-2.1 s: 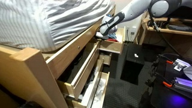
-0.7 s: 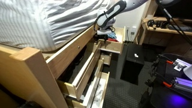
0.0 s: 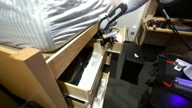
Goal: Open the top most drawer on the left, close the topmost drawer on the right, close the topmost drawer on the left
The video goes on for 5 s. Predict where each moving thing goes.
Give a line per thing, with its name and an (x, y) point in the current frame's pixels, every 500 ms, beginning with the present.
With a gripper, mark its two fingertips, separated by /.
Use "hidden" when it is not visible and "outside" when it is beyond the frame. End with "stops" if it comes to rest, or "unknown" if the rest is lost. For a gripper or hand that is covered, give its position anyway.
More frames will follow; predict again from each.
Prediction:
wooden drawer with gray and black clothes: (83, 71) (88, 72) (91, 73) stops
gripper: (112, 46)/(105, 49) (121, 45)/(115, 49) (121, 43)/(114, 47) (122, 41)/(116, 45) (130, 36)/(123, 39) (140, 36)/(133, 37) (138, 40)/(131, 42) (137, 44)/(130, 47) (134, 47)/(127, 47) (132, 47)/(125, 46) (132, 47)/(125, 46)

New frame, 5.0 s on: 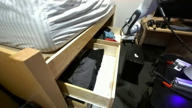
wooden drawer with gray and black clothes: (91, 73) (91, 73) (91, 73) (91, 73) (91, 73) (91, 73) (91, 73) (91, 73) (89, 73) (86, 72) (83, 71)
wooden drawer with colorful clothes: (109, 39) (104, 38) (100, 37) (98, 36) stops
gripper: (132, 47)/(125, 46) (125, 44)/(118, 44) (116, 43)/(109, 43) (122, 42)/(115, 42) (129, 35)/(122, 38) (130, 36)/(123, 40) (139, 36)/(134, 42) (135, 42)/(132, 49) (133, 46)/(130, 54) (125, 50)/(120, 55) (120, 52)/(114, 56)

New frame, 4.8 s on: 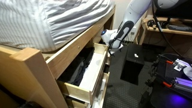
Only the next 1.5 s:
wooden drawer with gray and black clothes: (84, 71) (82, 71) (78, 70) (73, 69)
gripper: (120, 52)/(114, 56) (117, 53)/(110, 56) (111, 55)/(104, 57) (102, 51)/(95, 53)

